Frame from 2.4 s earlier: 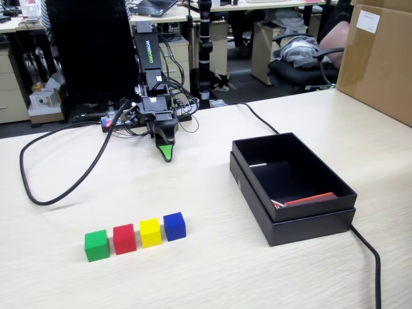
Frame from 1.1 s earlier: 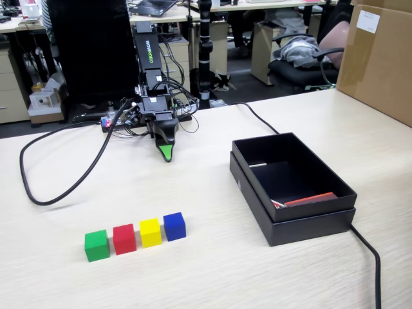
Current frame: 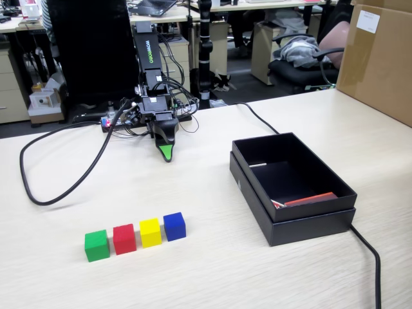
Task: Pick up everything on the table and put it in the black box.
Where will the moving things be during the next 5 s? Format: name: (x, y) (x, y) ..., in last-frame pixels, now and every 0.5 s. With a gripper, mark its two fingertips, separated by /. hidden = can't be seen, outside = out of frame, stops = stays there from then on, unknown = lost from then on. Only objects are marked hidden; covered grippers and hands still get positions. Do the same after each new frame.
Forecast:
green cube: (97, 246) (97, 246) (97, 246) (97, 246) (97, 246) (97, 246) (95, 241) (124, 176) (220, 146) (267, 166) (277, 170)
black robot gripper: (168, 160)/(171, 143) (162, 158)/(163, 146) (156, 155)/(156, 149) (125, 175)/(120, 179) (98, 210)/(89, 221) (99, 229)/(89, 247) (98, 239)/(89, 255) (126, 179)/(122, 191) (212, 149)/(225, 155) (259, 162)/(276, 171) (224, 182)/(235, 194)

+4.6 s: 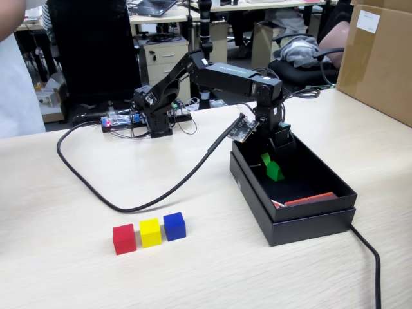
red cube: (124, 239) (124, 239) (124, 239) (124, 239) (134, 217) (195, 151) (256, 158) (264, 166) (263, 173) (265, 176) (265, 176)
black robot gripper: (268, 164)/(286, 174) (213, 187)/(222, 199) (158, 209)/(158, 225) (126, 230)/(120, 248) (135, 218)/(132, 231) (190, 155)/(198, 164) (250, 158)/(262, 169) (257, 165)/(271, 177) (256, 166)/(273, 178) (226, 155)/(242, 160) (173, 162)/(179, 164)

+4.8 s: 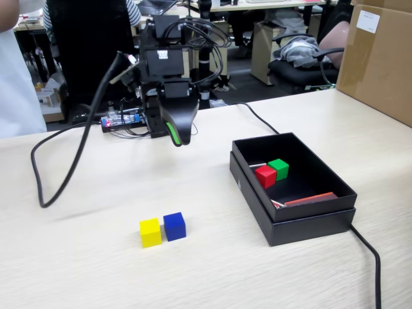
yellow cube: (151, 232) (150, 232) (150, 231) (211, 173) (261, 129) (268, 139) (275, 149) (280, 156) stops
black robot gripper: (178, 145)/(186, 144) (164, 188)/(168, 193) (149, 230)/(149, 243) (207, 175)/(217, 183) (253, 132)/(271, 135) (254, 134)/(273, 136) (255, 135)/(276, 138) (245, 144)/(263, 147) (187, 184)/(193, 192) (168, 213)/(172, 226) (170, 218)/(174, 230)

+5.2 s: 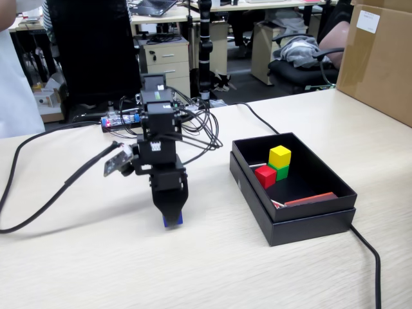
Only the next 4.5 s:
blue cube: (172, 214) (222, 180) (262, 155) (265, 159) (267, 164) stops
black robot gripper: (170, 214)/(173, 226) (218, 180)/(227, 192) (256, 154)/(270, 165) (258, 157)/(272, 168) (260, 161)/(274, 172) (257, 158)/(281, 167) (220, 151)/(237, 151) (183, 144)/(192, 136) (174, 156)/(181, 144) (173, 161)/(178, 144)

